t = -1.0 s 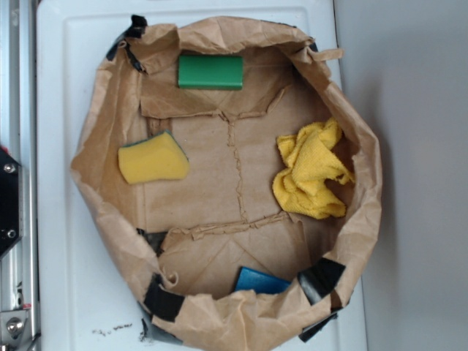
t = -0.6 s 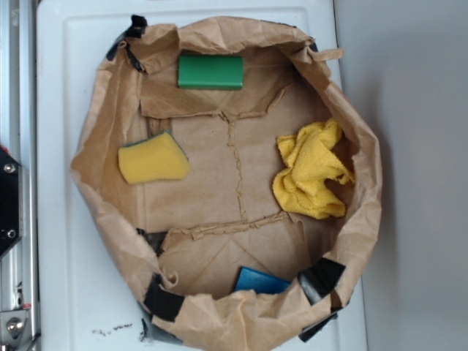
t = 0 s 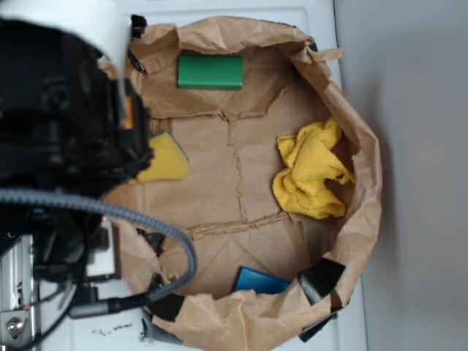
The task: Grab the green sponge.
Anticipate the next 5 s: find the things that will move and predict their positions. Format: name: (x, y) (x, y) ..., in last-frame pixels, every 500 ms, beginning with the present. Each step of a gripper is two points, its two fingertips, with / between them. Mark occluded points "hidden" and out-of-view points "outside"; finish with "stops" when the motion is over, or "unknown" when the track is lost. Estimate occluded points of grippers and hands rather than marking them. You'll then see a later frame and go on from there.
yellow and green sponge: (154, 159) (154, 159) (154, 159) (152, 159) (152, 159) (153, 160) (170, 167) (142, 165) (128, 155) (130, 159) (117, 162)
green block: (211, 72) (211, 72) (211, 72) (211, 72) (211, 72) (211, 72) hidden (211, 70) (211, 71) (229, 77) (229, 77)
black robot gripper: (99, 99)/(99, 179) (113, 102)/(113, 179) (161, 117)/(161, 179) (162, 121)/(163, 182) (162, 128)/(164, 177) (167, 126)/(167, 167) (196, 95)/(195, 146) (159, 96)/(155, 149) (132, 91)/(135, 145) (148, 94)/(145, 146) (162, 94)/(156, 151)

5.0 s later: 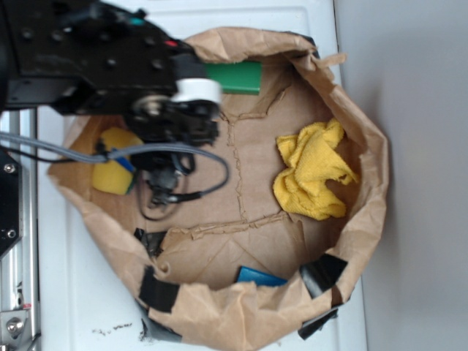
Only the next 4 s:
yellow and green sponge: (117, 162) (162, 186) (170, 191) (171, 191) (171, 192) hidden hidden hidden (165, 192)
black robot gripper: (162, 94)/(156, 151) (187, 112)/(180, 168) (192, 117)/(188, 174) (176, 109)/(179, 164) (144, 127)/(153, 178) (141, 142)/(146, 193) (139, 157)/(140, 208) (157, 152)/(157, 205) (175, 146)/(173, 203)

